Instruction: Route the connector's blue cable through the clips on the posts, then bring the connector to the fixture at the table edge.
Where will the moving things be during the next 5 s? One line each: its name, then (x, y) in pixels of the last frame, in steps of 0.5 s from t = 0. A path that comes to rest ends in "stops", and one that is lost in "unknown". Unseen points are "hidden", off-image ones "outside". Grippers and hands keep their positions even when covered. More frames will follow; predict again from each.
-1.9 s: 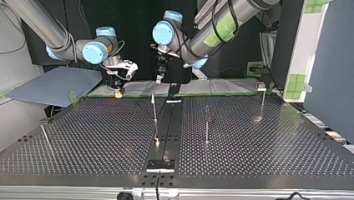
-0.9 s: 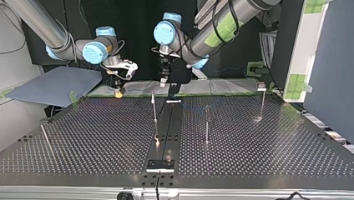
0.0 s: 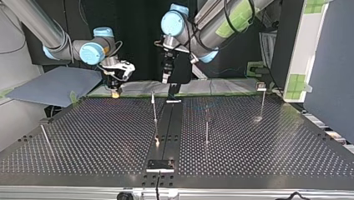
thin blue cable: (187, 100) (186, 100) (185, 101) (185, 101) (185, 101) (181, 101) (174, 98) (167, 96) (164, 96) stops
robot's left gripper: (165, 80) (166, 75) (174, 70) (181, 62) (188, 52) (195, 41) (203, 32) (205, 36) (204, 38) stops
robot's right gripper: (117, 93) (113, 93) (114, 93) (114, 93) (113, 93) (98, 100) (72, 109) (47, 111) (36, 105) (38, 107) (42, 110)

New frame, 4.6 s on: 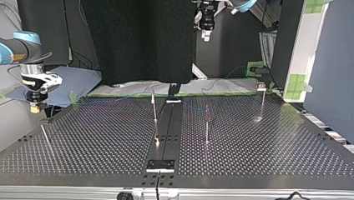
robot's right gripper: (39, 108) (43, 111) (43, 114) (44, 115) (45, 117) (46, 118) stops

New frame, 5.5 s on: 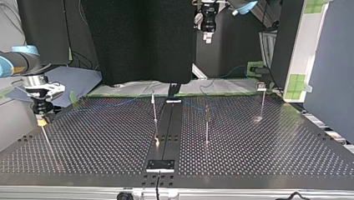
robot's left gripper: (207, 40) (207, 41) (207, 41) (207, 41) (208, 41) (208, 42) (209, 42) (209, 42) (205, 49) (200, 54) (201, 54)
robot's right gripper: (46, 120) (44, 120) (39, 119) (32, 113) (26, 109) (19, 106) (35, 101) (48, 102) (73, 95) (95, 87) (111, 79)

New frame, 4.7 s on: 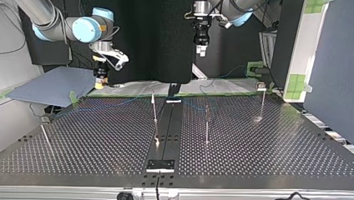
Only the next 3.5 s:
robot's right gripper: (101, 83) (118, 77) (141, 71) (158, 65) stops

